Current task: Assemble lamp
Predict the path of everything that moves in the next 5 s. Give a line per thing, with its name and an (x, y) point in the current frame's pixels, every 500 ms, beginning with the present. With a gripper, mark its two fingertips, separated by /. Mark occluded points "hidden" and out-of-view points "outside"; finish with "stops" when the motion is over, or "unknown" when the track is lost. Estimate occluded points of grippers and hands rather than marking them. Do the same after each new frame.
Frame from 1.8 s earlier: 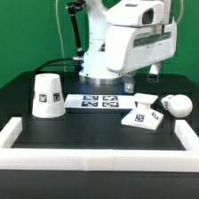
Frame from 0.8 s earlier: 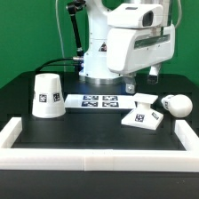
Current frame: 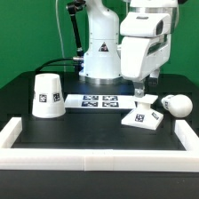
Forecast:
white square lamp base: (143, 113) (143, 113) (143, 113) (143, 113) (143, 113) (143, 113) (143, 113) (143, 113) (141, 114) (133, 123) (133, 124)
gripper: (141, 96)/(152, 87) (141, 92)/(150, 85) (141, 96)/(148, 88) (140, 103)/(147, 95) (143, 99)/(150, 92) (142, 104)/(148, 96) (139, 106)/(147, 98) (140, 105)/(146, 99) (138, 106)/(144, 100) (129, 114)/(136, 106) (125, 115)/(138, 108)

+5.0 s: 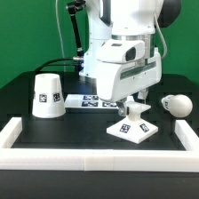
white square lamp base: (133, 124) (139, 127) (149, 131) (159, 135) (163, 139) (166, 142) stops
gripper: (125, 115)/(138, 108) (124, 116)/(146, 111) (133, 116)/(158, 114) (144, 122)/(170, 119) (149, 128)/(177, 124) (153, 130)/(181, 127) (151, 131)/(186, 127) (146, 121)/(181, 117) (152, 110)/(184, 106) (173, 107)/outside (177, 105)/outside

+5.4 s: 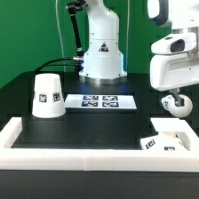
white lamp bulb: (178, 105) (178, 105) (178, 105) (178, 105) (178, 105) (178, 105) (178, 105) (178, 105) (178, 105) (176, 97) (170, 82)
gripper: (183, 106)/outside (183, 106)/outside (189, 100)/outside (181, 100)/outside (174, 99)/(197, 94) (170, 96)/(193, 91) (168, 101)/(191, 96) (167, 108)/(190, 102) (168, 112)/(188, 107) (167, 111)/(186, 105) (160, 88)/(181, 81)

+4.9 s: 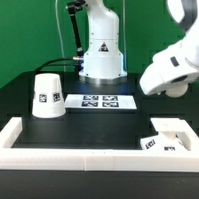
white lamp bulb: (173, 86) (165, 78) (162, 78) (152, 75) (143, 80) (132, 78) (152, 66) (164, 69) (168, 73) (171, 78) (175, 85)
gripper: (163, 92)/(183, 85) (158, 88)/(180, 81) (150, 84)/(172, 77) (145, 81)/(168, 75) (132, 82)/(156, 78) (118, 76)/(144, 76) (142, 65)/(171, 63) (151, 66)/(180, 64) (151, 69)/(179, 69) (159, 74)/(186, 73) (163, 82)/(189, 81)

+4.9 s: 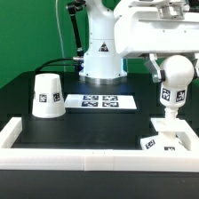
white square lamp base: (167, 143) (167, 143) (165, 142) stops
white lamp bulb: (176, 84) (172, 89) (170, 95) (168, 99) (166, 99) (166, 99) (166, 99) (167, 99) (169, 99) stops
gripper: (163, 81)/(189, 80) (160, 85)/(187, 84) (157, 93)/(183, 91) (155, 96)/(182, 95) (152, 95)/(182, 93) (151, 91)/(183, 90) (149, 86)/(182, 84) (157, 90)/(189, 83) (160, 90)/(191, 82) (160, 92)/(190, 85) (157, 95)/(187, 87)

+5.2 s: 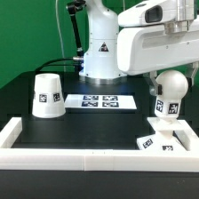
white square lamp base: (164, 142) (165, 141) (168, 139) (168, 139) (169, 140) (167, 141) stops
white lamp bulb: (170, 99) (170, 99) (173, 98) (174, 98) (176, 98) (171, 99) (169, 100) stops
gripper: (159, 94)/(184, 88) (159, 94)/(185, 88) (158, 92)/(190, 89) (158, 91)/(190, 90) (165, 90)/(191, 91) (168, 89)/(187, 94) (162, 89)/(192, 92) (154, 94)/(192, 91) (152, 97)/(191, 91) (154, 98)/(185, 91) (162, 98)/(180, 90)

